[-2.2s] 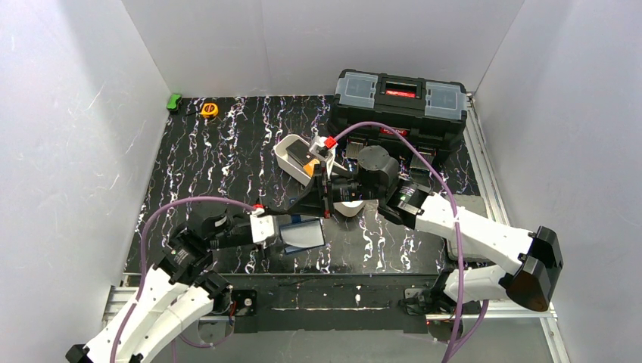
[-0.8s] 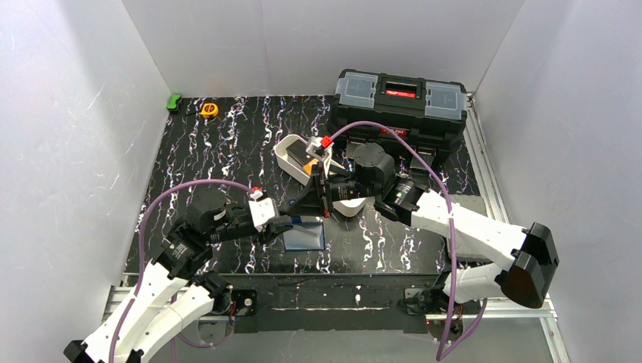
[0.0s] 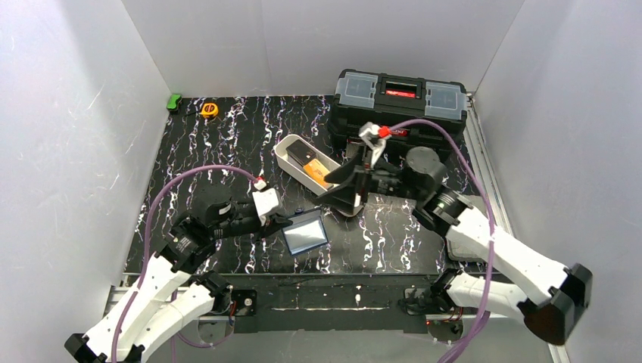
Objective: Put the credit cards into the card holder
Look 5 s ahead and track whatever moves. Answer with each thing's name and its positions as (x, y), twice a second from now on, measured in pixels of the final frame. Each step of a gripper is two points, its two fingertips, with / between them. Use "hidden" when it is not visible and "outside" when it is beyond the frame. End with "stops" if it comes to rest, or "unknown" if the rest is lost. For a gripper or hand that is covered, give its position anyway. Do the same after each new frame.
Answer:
blue card holder: (304, 233) (312, 208) (315, 206) (316, 206) (316, 207) (319, 213) (321, 219) (320, 221) (319, 223) (319, 225) (320, 219)
robot's left gripper: (295, 220)/(295, 220) (298, 196)/(298, 196) (301, 195)/(301, 195) (301, 196)/(301, 196) (303, 198)/(303, 198) (307, 207)/(307, 207) (308, 208)/(308, 208) (307, 211)/(307, 211) (305, 197)/(307, 231) (307, 203)/(308, 207) (307, 206)/(307, 206)
robot's right gripper: (317, 198)/(323, 179) (330, 222)/(338, 207) (335, 220)/(342, 206) (336, 213)/(342, 203) (328, 209)/(334, 199) (324, 205)/(328, 191) (324, 208)/(325, 193) (321, 199)/(321, 199) (322, 203)/(322, 203) (319, 204)/(319, 204) (330, 216)/(331, 199)

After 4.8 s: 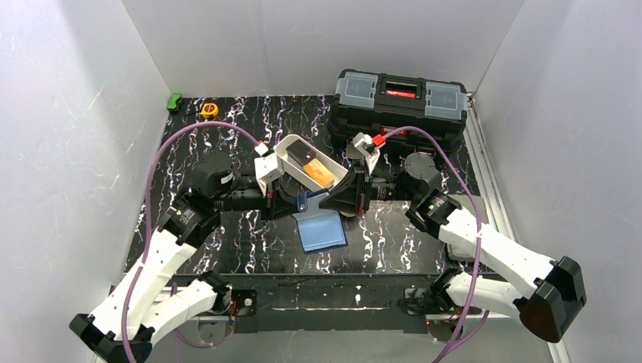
robot's left gripper: (307, 206)/(307, 206) (307, 204)/(307, 204) (308, 203)/(308, 203) (310, 204)/(310, 204) (310, 207)/(310, 207) (311, 208)/(311, 208) (309, 200)/(310, 222) (305, 211)/(302, 236) (305, 207)/(305, 223) (300, 211)/(300, 224) (303, 210)/(303, 210)
robot's right gripper: (319, 205)/(319, 202) (337, 219)/(339, 201) (338, 222)/(340, 212) (331, 216)/(332, 209) (328, 211)/(330, 200) (324, 208)/(325, 200) (323, 204)/(323, 204) (324, 203)/(324, 202) (321, 203)/(321, 202) stops

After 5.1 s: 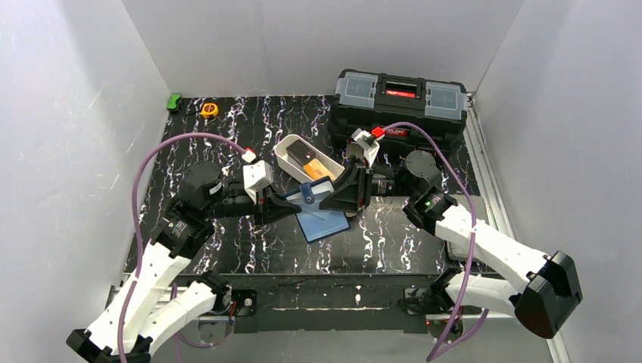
robot's right gripper: (320, 204)/(318, 197) (332, 222)/(329, 209) (332, 216)/(330, 212) (332, 213)/(332, 203) (334, 211)/(334, 201) (333, 208)/(333, 197) (327, 203)/(327, 199) (326, 203)/(326, 203) (325, 203)/(325, 203) (322, 207)/(322, 206) (319, 203)/(319, 203)

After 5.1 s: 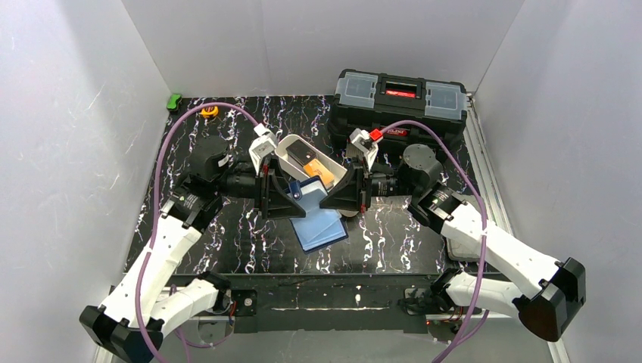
blue card holder: (315, 216) (311, 215) (306, 214) (292, 220) (283, 230) stops
robot's left gripper: (308, 205)/(306, 216) (308, 199)/(308, 202) (302, 199)/(302, 199) (290, 208)/(290, 209) (283, 217)/(283, 217) (284, 217)/(284, 217) (281, 219)/(281, 219) (281, 219)/(281, 219) (282, 218)/(282, 218) (278, 214)/(279, 214) (270, 208)/(275, 213)
robot's right gripper: (320, 203)/(320, 203) (317, 205)/(317, 205) (323, 215)/(326, 204) (324, 177)/(340, 175) (323, 168)/(345, 171) (318, 168)/(337, 170) (323, 164)/(334, 165) (330, 170)/(341, 171) (321, 168)/(343, 174) (317, 168)/(339, 176) (326, 169)/(347, 177)

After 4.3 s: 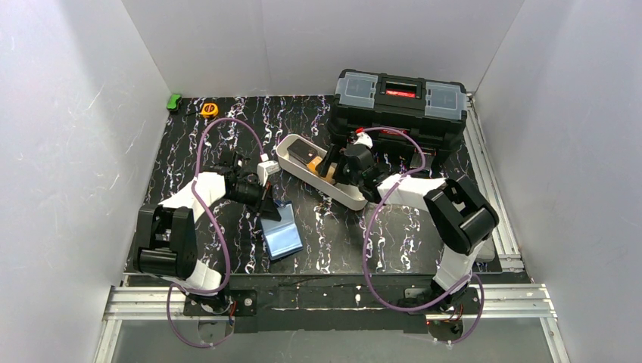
blue card holder: (281, 232) (280, 230) (280, 227) (279, 226) (279, 225) (281, 223) (282, 223) (284, 221) (285, 220) (286, 220) (291, 213)
robot's left gripper: (282, 217)/(282, 217) (276, 212)/(278, 214) (268, 208)/(274, 213) (269, 209)/(273, 212) (271, 209)/(274, 211) (273, 211)/(274, 212) (274, 211)/(275, 211) (276, 209)/(276, 210) (277, 210)/(277, 210) (278, 209)/(278, 209) (282, 201)/(282, 201)
robot's right gripper: (318, 166)/(340, 173) (320, 169)/(342, 177) (329, 170)/(348, 178) (335, 171)/(348, 177) (337, 169)/(341, 171) (333, 171)/(347, 177) (328, 171)/(341, 177) (333, 170)/(336, 172) (338, 172)/(339, 173) (340, 171)/(340, 171) (347, 166)/(347, 166)

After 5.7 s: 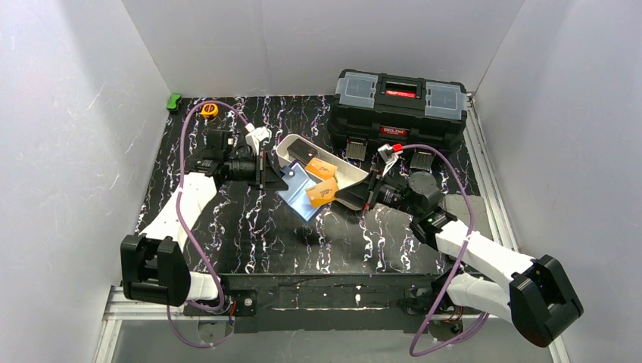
blue card holder: (301, 192) (307, 179) (309, 180) (311, 183) (313, 186) (316, 187) (316, 187) (314, 192) (320, 194) (324, 194) (326, 193)
robot's left gripper: (289, 187)/(289, 187) (293, 178)/(293, 178) (293, 178)/(293, 178) (293, 179)/(293, 179) (296, 181)/(296, 181) (301, 184)/(301, 184) (303, 184)/(303, 185) (306, 190)/(306, 190) (306, 194)/(306, 194) stops

